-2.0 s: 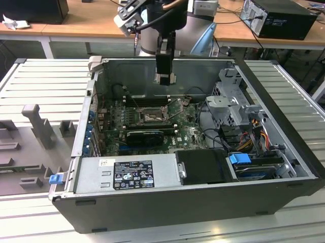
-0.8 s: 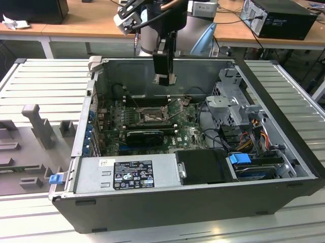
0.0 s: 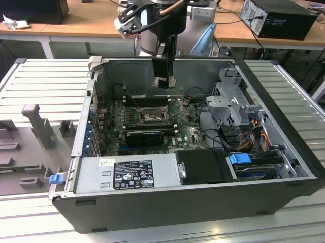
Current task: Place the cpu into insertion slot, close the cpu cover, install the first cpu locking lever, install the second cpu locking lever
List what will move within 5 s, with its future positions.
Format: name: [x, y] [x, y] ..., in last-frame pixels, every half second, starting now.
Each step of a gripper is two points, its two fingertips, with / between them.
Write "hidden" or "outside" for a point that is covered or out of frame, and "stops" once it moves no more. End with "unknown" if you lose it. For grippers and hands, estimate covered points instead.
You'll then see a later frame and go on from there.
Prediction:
silver CPU chip: [165, 82] [164, 82] [164, 83] [164, 85] [164, 88] [164, 91] [164, 94] [162, 94] [161, 95] [159, 96] [159, 97]
gripper: [164, 88]/[168, 78] [164, 89]/[168, 79] [164, 90]/[168, 80] [163, 92]/[167, 81] [163, 95]/[167, 85] [164, 97]/[166, 87] [165, 100]/[164, 89] [164, 101]/[163, 90] [162, 101]/[160, 90] [160, 101]/[159, 91] [159, 104]/[158, 93]

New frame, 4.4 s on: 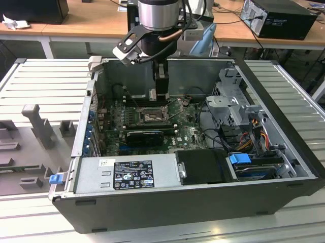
silver CPU chip: [159, 95] [159, 97] [158, 99] [158, 100] [157, 101] [157, 103] [157, 103] [156, 105] [156, 106] stops
gripper: [161, 101]/[159, 90] [159, 104]/[158, 93] [159, 106]/[158, 95] [159, 107]/[158, 96] [159, 108]/[158, 97] [158, 109]/[157, 98] [158, 110]/[157, 99] [158, 111]/[157, 100] [157, 113]/[156, 102] stops

